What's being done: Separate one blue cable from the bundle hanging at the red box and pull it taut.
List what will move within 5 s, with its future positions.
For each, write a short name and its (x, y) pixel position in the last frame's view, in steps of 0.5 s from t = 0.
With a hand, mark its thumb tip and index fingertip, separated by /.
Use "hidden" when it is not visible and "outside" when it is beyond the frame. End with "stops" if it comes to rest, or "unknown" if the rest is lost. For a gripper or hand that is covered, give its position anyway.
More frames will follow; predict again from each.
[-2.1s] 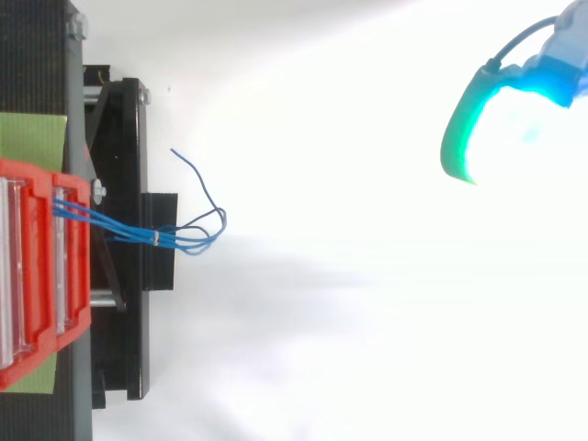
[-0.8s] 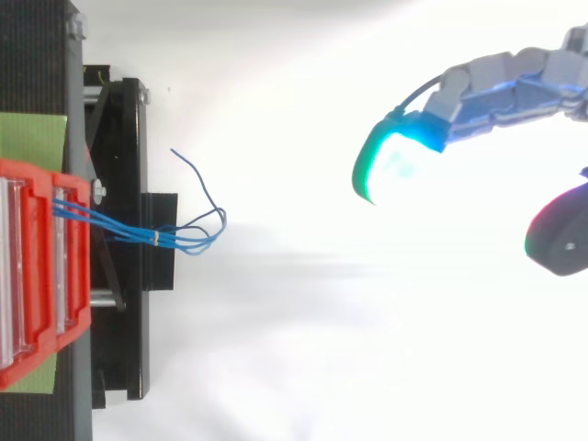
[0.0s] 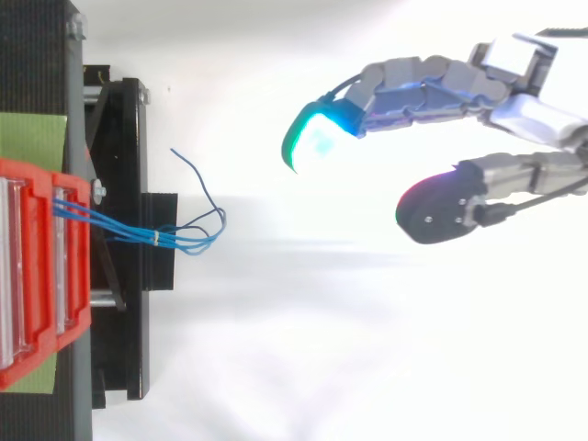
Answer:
five-fingered robot hand: (390, 214)/(304, 175) (354, 193)/(283, 159) (280, 193)/(227, 159) (246, 214)/(196, 180) (220, 239)/(171, 205) (207, 267)/(157, 238) (195, 296)/(142, 271) (191, 296)/(138, 276) (192, 265)/(141, 262) (191, 255)/(148, 254) (183, 275)/(159, 266)

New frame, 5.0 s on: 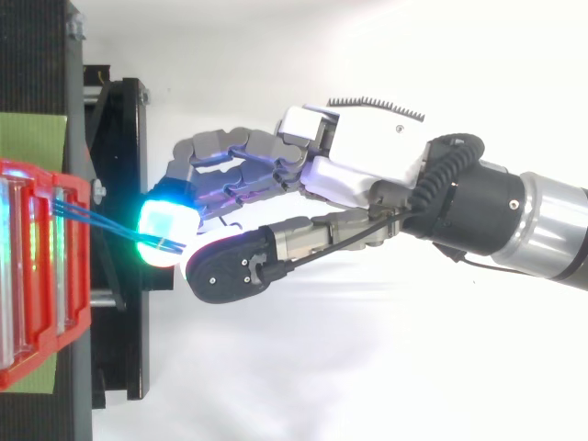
bundle of blue cables: (161, 238) (159, 244) (158, 248) (158, 249) (159, 249) (163, 247) (167, 243) (171, 240) (175, 236) (177, 234) (181, 236)
five-fingered robot hand: (183, 275)/(159, 266) (180, 274)/(154, 276) (177, 275)/(150, 284) (172, 284)/(146, 285) (170, 288)/(144, 286) (171, 293)/(145, 284) (177, 281)/(156, 281) (183, 269)/(166, 277) (188, 255)/(175, 273) (190, 263)/(175, 272) (197, 292)/(178, 278)

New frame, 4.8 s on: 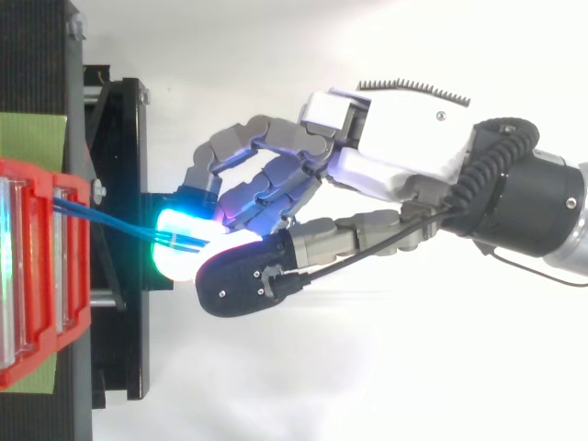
bundle of blue cables: (180, 237) (182, 235) (183, 237) (185, 238) (187, 240) (190, 239) (193, 239) (204, 241) (207, 238) stops
five-fingered robot hand: (193, 288)/(176, 278) (202, 300)/(181, 278) (192, 274)/(181, 282) (202, 298)/(188, 284) (212, 322)/(195, 286) (204, 302)/(198, 286) (203, 298)/(203, 286) (234, 329)/(217, 281) (221, 264)/(218, 278) (219, 256)/(228, 275) (224, 276)/(228, 274)

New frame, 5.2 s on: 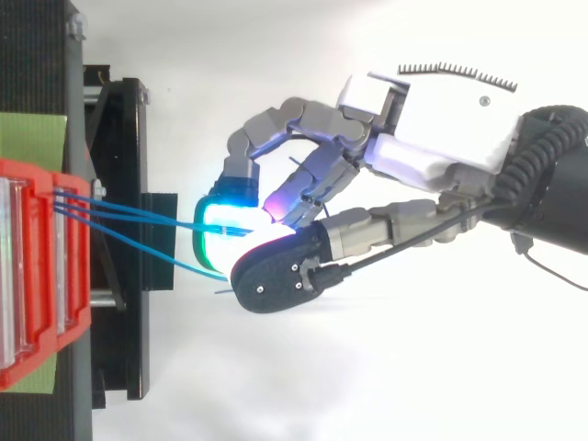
bundle of blue cables: (210, 234) (210, 235) (210, 237) (210, 238) (210, 238) (210, 241) (210, 247) stops
five-fingered robot hand: (227, 284)/(227, 274) (228, 288)/(227, 275) (229, 292)/(226, 276) (230, 297)/(226, 277) (222, 266)/(224, 277) (218, 255)/(222, 277) (222, 271)/(223, 277) (227, 283)/(224, 279) (227, 286)/(223, 279) (222, 264)/(225, 279) (219, 240)/(226, 279)

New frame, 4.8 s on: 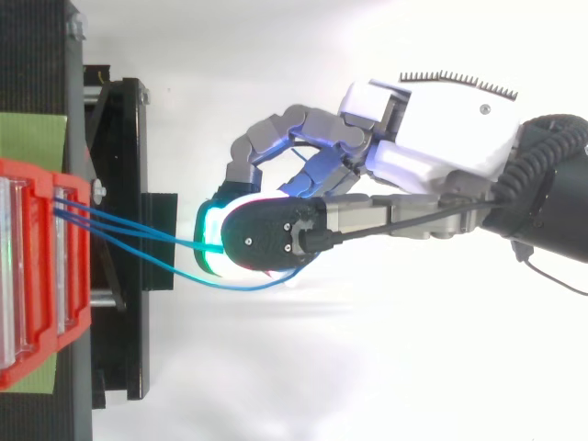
bundle of blue cables: (210, 247) (210, 247) (210, 246) (210, 245) (210, 245) (211, 249) (212, 252) (212, 253) (213, 258) stops
five-fingered robot hand: (218, 232)/(226, 279) (220, 252)/(227, 280) (222, 272)/(228, 280) (221, 270)/(229, 280) (220, 262)/(229, 281) (218, 240)/(230, 283) (220, 248)/(231, 286) (224, 285)/(232, 287) (227, 300)/(232, 288) (244, 332)/(231, 289) (241, 328)/(230, 288)

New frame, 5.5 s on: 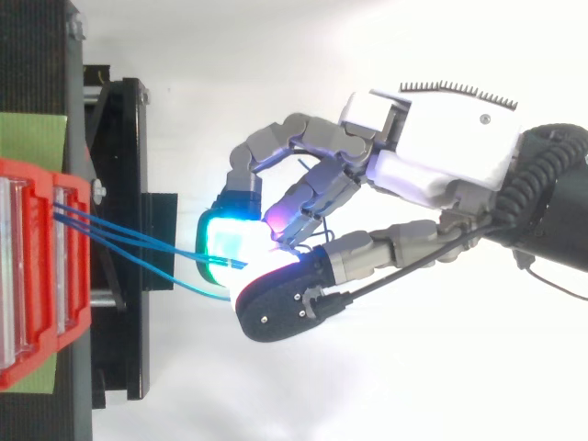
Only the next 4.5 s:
bundle of blue cables: (211, 258) (213, 259) (214, 258) (214, 257) (211, 257) (206, 257) (200, 256) (194, 254) (189, 251) (188, 252)
five-fingered robot hand: (231, 312)/(229, 288) (245, 331)/(232, 289) (239, 312)/(234, 288) (231, 294)/(234, 288) (232, 297)/(232, 286) (234, 303)/(227, 284) (236, 309)/(223, 281) (239, 314)/(219, 279) (233, 295)/(220, 278) (225, 278)/(224, 280)

